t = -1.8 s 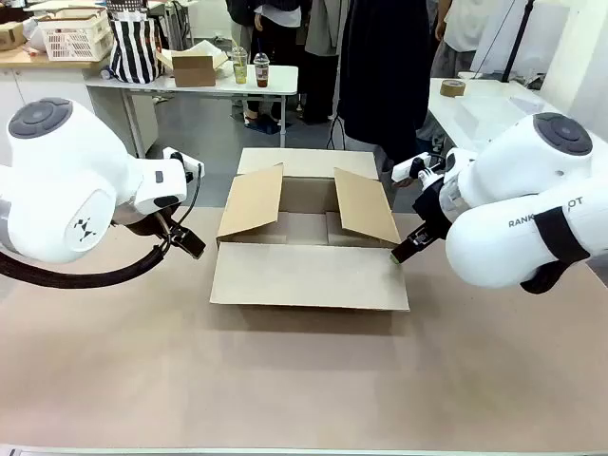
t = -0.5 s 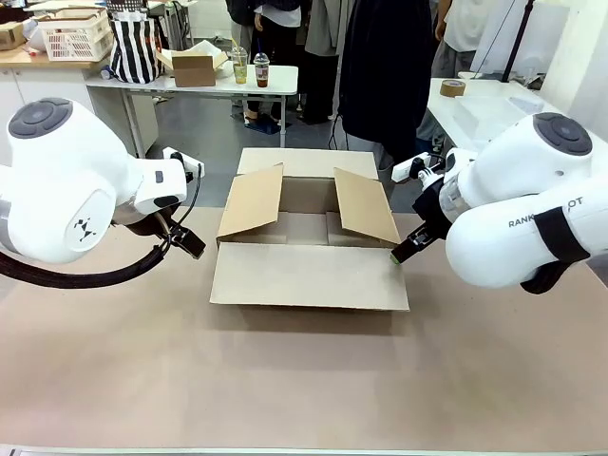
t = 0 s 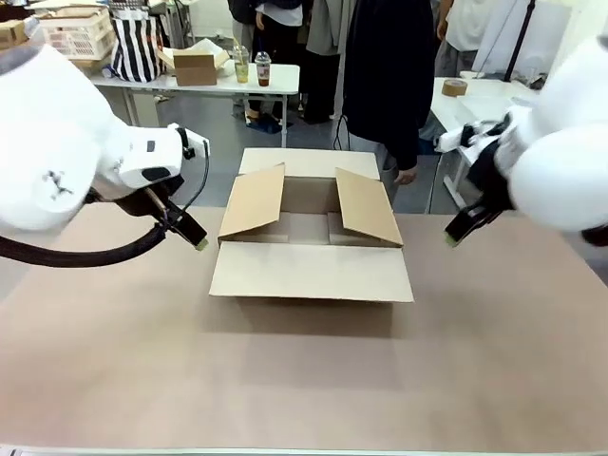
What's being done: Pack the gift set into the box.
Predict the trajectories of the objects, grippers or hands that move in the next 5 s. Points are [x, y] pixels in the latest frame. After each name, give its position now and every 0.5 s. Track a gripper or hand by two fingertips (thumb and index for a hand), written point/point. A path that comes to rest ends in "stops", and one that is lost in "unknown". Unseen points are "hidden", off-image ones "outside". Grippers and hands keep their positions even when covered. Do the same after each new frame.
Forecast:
hand on the left: [396, 180]/[401, 184] [391, 180]/[396, 183] [392, 181]/[397, 185] [391, 181]/[396, 186] [394, 181]/[399, 186] [445, 159]/[452, 162] [506, 134]/[517, 133] [513, 104]/[523, 101] [474, 113]/[480, 119] [489, 107]/[496, 107] [511, 119]/[523, 117]
robot's left gripper: [200, 246]/[169, 223] [186, 182]/[155, 152] [196, 195]/[175, 173] [105, 99]/[124, 128] [100, 99]/[118, 132] [93, 98]/[112, 131] [175, 88]/[151, 113] [271, 145]/[224, 145] [292, 146]/[245, 146] [308, 173]/[263, 169] [309, 189]/[268, 180]
robot's right gripper: [484, 219]/[449, 239] [536, 135]/[490, 159] [481, 174]/[445, 185] [504, 151]/[505, 108] [500, 157]/[497, 115] [507, 157]/[503, 116] stops

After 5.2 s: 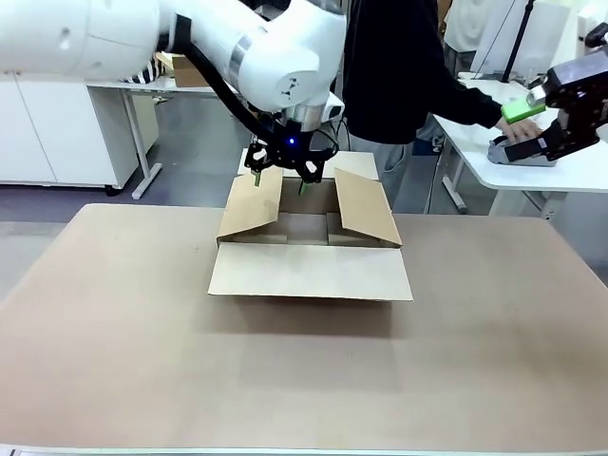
gray zippered pouch: [523, 149] [541, 104] [510, 99] [483, 110] [482, 110] [481, 109] [481, 109] [481, 109] [481, 109] [481, 109] hidden
small white box: [525, 105] [525, 105] [525, 105] [525, 105] [525, 105] [525, 105] [525, 104] [517, 94] [487, 77] [479, 95] hidden
hand on the left: [523, 134]/[541, 134] [532, 102]/[546, 96] [513, 98]/[523, 93] [492, 109]/[500, 109] [485, 115]/[490, 117] [463, 117]/[460, 127] outside [405, 152]/[401, 161] [483, 78]/[480, 89] [494, 86]/[489, 95] outside
hand on the right: outside outside outside outside outside outside [515, 89]/[529, 86] [511, 86]/[524, 84] [491, 61]/[507, 66] [503, 71]/[515, 75] outside
robot's left gripper: [301, 192]/[260, 182] [295, 203]/[255, 191] [277, 197]/[239, 180] [262, 180]/[222, 162] [237, 171]/[194, 156] [220, 180]/[175, 174] [216, 188]/[172, 193] [220, 185]/[182, 200] stops
robot's right gripper: [506, 156]/[503, 114] [506, 156]/[503, 114] [506, 156]/[503, 114] [506, 156]/[503, 114] [506, 156]/[503, 114] [506, 156]/[503, 114] [506, 156]/[503, 115] [506, 156]/[503, 115] [506, 156]/[503, 115] [509, 159]/[494, 122] [398, 151]/[348, 152]

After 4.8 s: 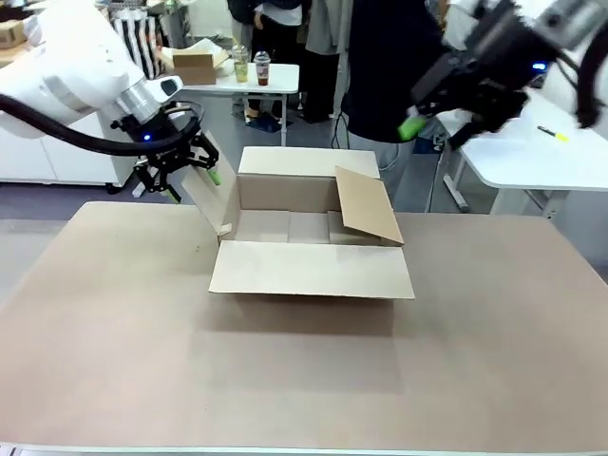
white plastic basket: hidden hidden hidden [483, 118] hidden [485, 121] [485, 121] hidden [478, 123] [472, 119] [460, 113]
gray zippered pouch: hidden hidden hidden [484, 110] hidden hidden [485, 112] hidden hidden hidden [450, 99]
hand on the left: outside outside outside outside outside outside outside outside [485, 111]/[485, 123] [485, 115]/[484, 127] [471, 116]/[468, 128]
hand on the right: outside outside outside [545, 132]/[558, 132] outside outside outside outside [460, 83]/[472, 81] [454, 86]/[467, 86] [443, 88]/[455, 89]
robot's right gripper: [453, 150]/[410, 134] [381, 162]/[331, 173] [386, 173]/[336, 187] [345, 204]/[301, 214] [361, 207]/[323, 223] [399, 193]/[360, 209] [431, 193]/[387, 198] [449, 217]/[408, 204] [447, 235]/[414, 212] stops

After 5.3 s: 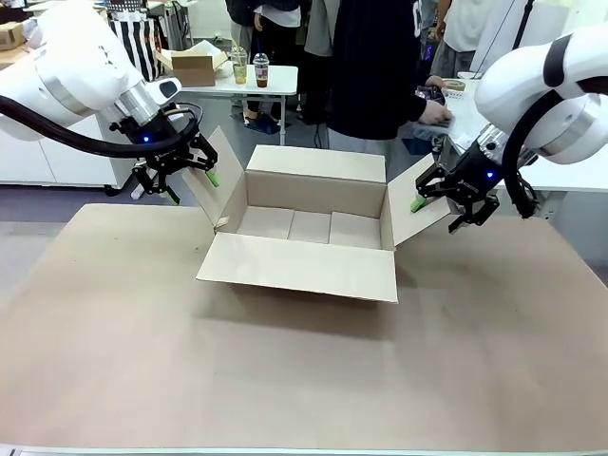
white plastic basket: [447, 108] [400, 122] [361, 130] [323, 138] [311, 199] [309, 222] stops
gray zippered pouch: [437, 99] [407, 112] [372, 118] [337, 124] [326, 189] [322, 221] stops
small white box: [438, 123] [379, 122] [324, 123] [269, 124] [260, 188] [260, 215] stops
yellow and black highlighter: hidden [408, 131] [368, 142] [328, 152] [317, 206] hidden hidden hidden hidden hidden hidden
hand on the left: [450, 113]/[446, 123] [377, 114]/[371, 123] [319, 113]/[310, 122] [260, 111]/[249, 120] [249, 173]/[238, 179] [251, 202]/[239, 208] [255, 188]/[244, 198] outside outside outside outside
hand on the right: [433, 86]/[445, 87] [427, 96]/[434, 105] [409, 105]/[417, 115] [390, 114]/[400, 125] [380, 178]/[390, 190] [371, 207]/[382, 224] [373, 183]/[382, 200] [379, 167]/[386, 181] [389, 172]/[393, 180] [396, 184]/[401, 191] [404, 195]/[409, 203]
robot's left gripper: [217, 186]/[180, 202] [217, 186]/[180, 202] [217, 186]/[180, 202] [217, 186]/[180, 202] [217, 186]/[180, 202] [217, 186]/[180, 202] [217, 186]/[180, 202] [217, 186]/[180, 202] [217, 186]/[180, 202] [217, 186]/[180, 202] [195, 129]/[155, 153]
robot's right gripper: [449, 232]/[414, 211] [449, 232]/[414, 211] [449, 232]/[414, 211] [449, 232]/[414, 211] [449, 232]/[414, 211] [449, 232]/[414, 211] [449, 232]/[414, 211] [449, 232]/[414, 211] [449, 232]/[414, 211] [449, 232]/[414, 211] [507, 186]/[472, 154]

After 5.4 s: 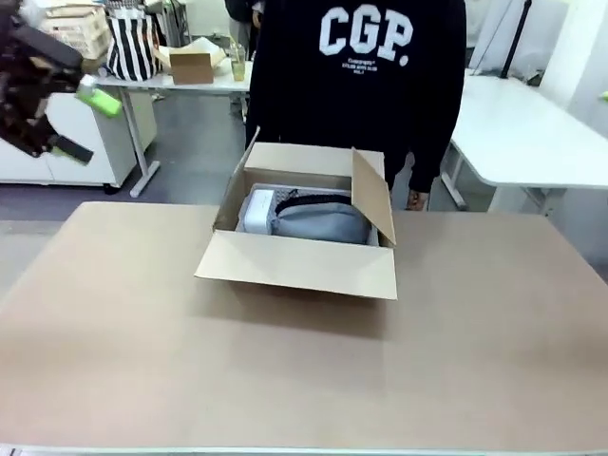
brown cardboard box: [306, 229] [306, 229] [306, 229] [306, 229] [306, 230] [306, 231] [306, 231] [306, 231] [306, 231] [306, 233] [307, 242]
hand on the left: outside outside outside [253, 176]/[244, 185] [257, 179]/[241, 190] [261, 174]/[239, 189] [263, 195]/[247, 208] [267, 231]/[250, 246] [266, 224]/[258, 237] [285, 187]/[277, 208] [286, 196]/[259, 213]
hand on the right: [409, 204]/[415, 212] [398, 197]/[403, 206] [386, 190]/[391, 200] [378, 190]/[383, 199] [374, 190]/[385, 202] [370, 183]/[385, 201] [352, 187]/[364, 201] [322, 188]/[334, 205] [323, 188]/[334, 204] [329, 187]/[334, 198] [331, 198]/[350, 212]
robot's left gripper: [116, 113]/[95, 158] [46, 78]/[64, 145] [74, 88]/[80, 149] stops

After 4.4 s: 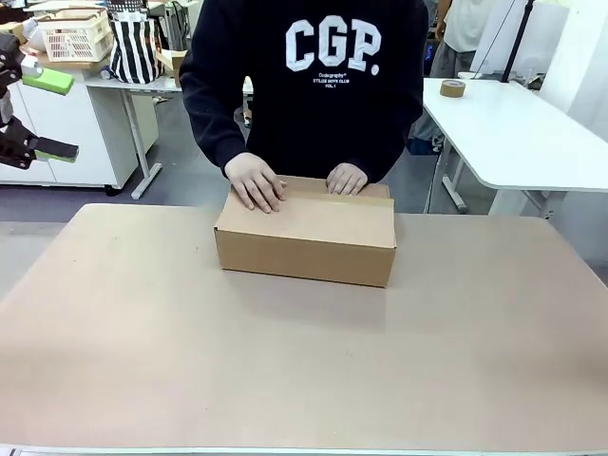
brown cardboard box: [306, 231] [307, 240] [307, 250] [302, 245] [305, 260] stops
hand on the left: [285, 185]/[280, 207] [286, 194]/[262, 212] [287, 203]/[245, 217] [282, 179]/[246, 195] [283, 190]/[244, 203] stops
hand on the right: [329, 185]/[331, 195] [330, 196]/[346, 209] [332, 207]/[362, 224] [329, 180]/[354, 203] [342, 196]/[365, 213] [342, 195]/[364, 216] stops
robot's left gripper: [70, 88]/[77, 150] [70, 88]/[77, 150] [70, 88]/[77, 150] [70, 88]/[77, 150] [70, 88]/[77, 150] [70, 88]/[77, 150] [70, 88]/[77, 150] [70, 88]/[77, 150] [70, 88]/[77, 150] [98, 98]/[98, 146] [217, 121]/[200, 131]
robot's right gripper: outside outside outside outside outside outside outside outside outside outside [426, 164]/[415, 134]

